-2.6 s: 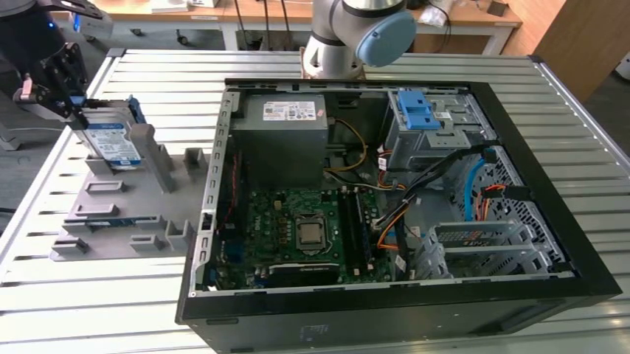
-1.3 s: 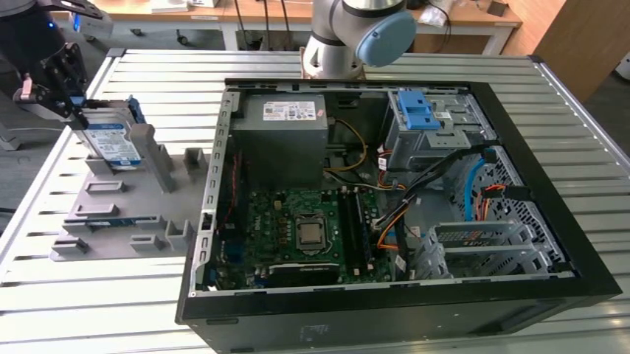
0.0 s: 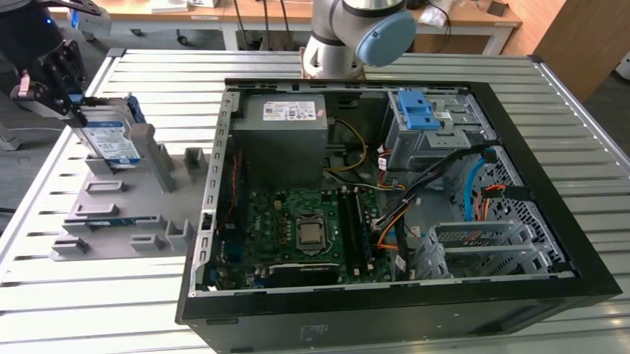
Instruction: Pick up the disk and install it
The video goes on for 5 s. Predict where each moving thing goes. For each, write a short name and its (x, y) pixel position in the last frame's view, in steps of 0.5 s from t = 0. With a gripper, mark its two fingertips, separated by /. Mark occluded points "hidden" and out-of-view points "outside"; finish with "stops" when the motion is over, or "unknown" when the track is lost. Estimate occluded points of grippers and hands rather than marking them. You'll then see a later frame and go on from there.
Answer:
hard disk in blue caddy: (111, 133) (111, 132) (110, 131) (109, 129) (108, 127) (107, 125) (105, 123) (104, 121) (102, 119) (101, 117) (99, 114)
gripper: (86, 115)/(79, 126) (85, 114)/(79, 126) (85, 114)/(78, 125) (83, 111)/(77, 123) (82, 109)/(75, 121) (80, 106)/(73, 118) (78, 104)/(72, 116) (77, 101)/(70, 113) (75, 99)/(68, 111) (73, 96)/(66, 108) (72, 94)/(64, 106)

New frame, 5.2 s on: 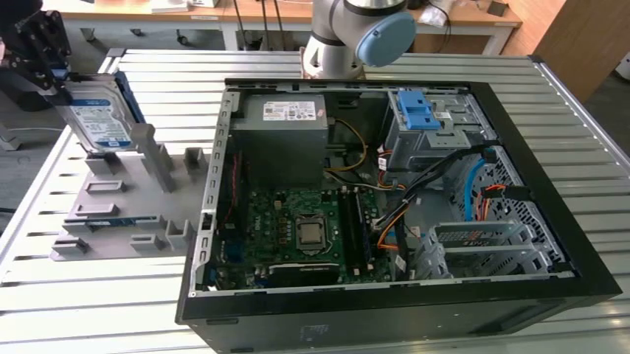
hard disk in blue caddy: (98, 113) (97, 111) (96, 108) (95, 106) (93, 103) (92, 100) (90, 96) (89, 93) (87, 90) (86, 88) (84, 84)
gripper: (71, 93)/(64, 104) (69, 90)/(62, 102) (67, 87)/(60, 99) (65, 84)/(58, 96) (63, 80)/(55, 92) (61, 77)/(53, 89) (59, 74)/(51, 86) (57, 71)/(49, 83) (55, 67)/(46, 79) (53, 64)/(44, 76) (50, 61)/(41, 73)

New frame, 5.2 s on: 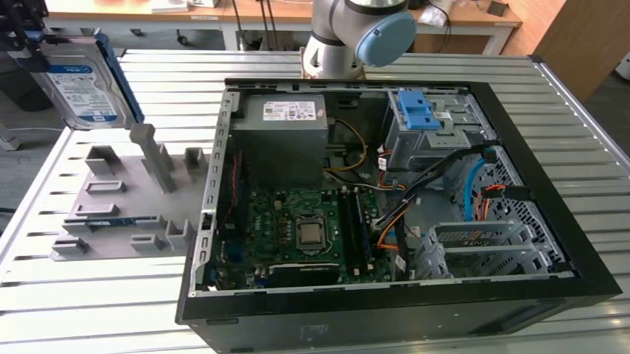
hard disk in blue caddy: (84, 83) (82, 80) (80, 76) (78, 73) (76, 68) (74, 64) (72, 59) (70, 55) (68, 50) (65, 45) (63, 40)
gripper: (49, 59)/(41, 71) (47, 55)/(38, 67) (44, 51)/(35, 63) (42, 47)/(32, 59) (39, 43)/(29, 55) (36, 38)/(26, 50) (32, 33)/(22, 45) (29, 28)/(18, 40) (25, 23)/(14, 34) (21, 17)/(10, 29) (18, 12)/(7, 23)

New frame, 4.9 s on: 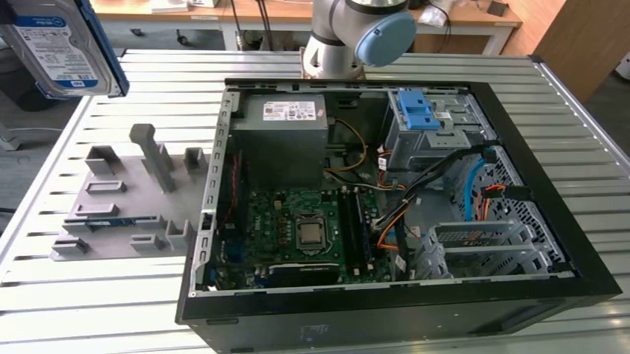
hard disk in blue caddy: (63, 41) (62, 37) (59, 32) (57, 28) (55, 23) (53, 21) (52, 22) stops
gripper: (19, 13)/(7, 24) (15, 8)/(4, 19) (12, 3)/(0, 14) outside outside outside outside outside outside outside outside

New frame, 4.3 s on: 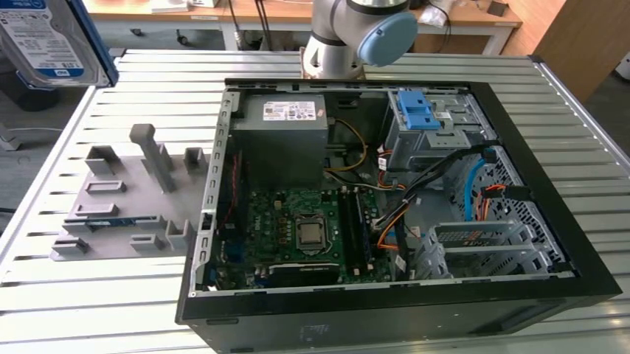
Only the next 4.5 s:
hard disk in blue caddy: (49, 25) (50, 26) (51, 28) (52, 29) (55, 31) (58, 33) (61, 36) (64, 38) (68, 41) (74, 43)
gripper: outside outside outside outside outside (4, 0)/outside (7, 3)/outside (10, 5)/outside (13, 8)/outside (19, 10)/(6, 23)

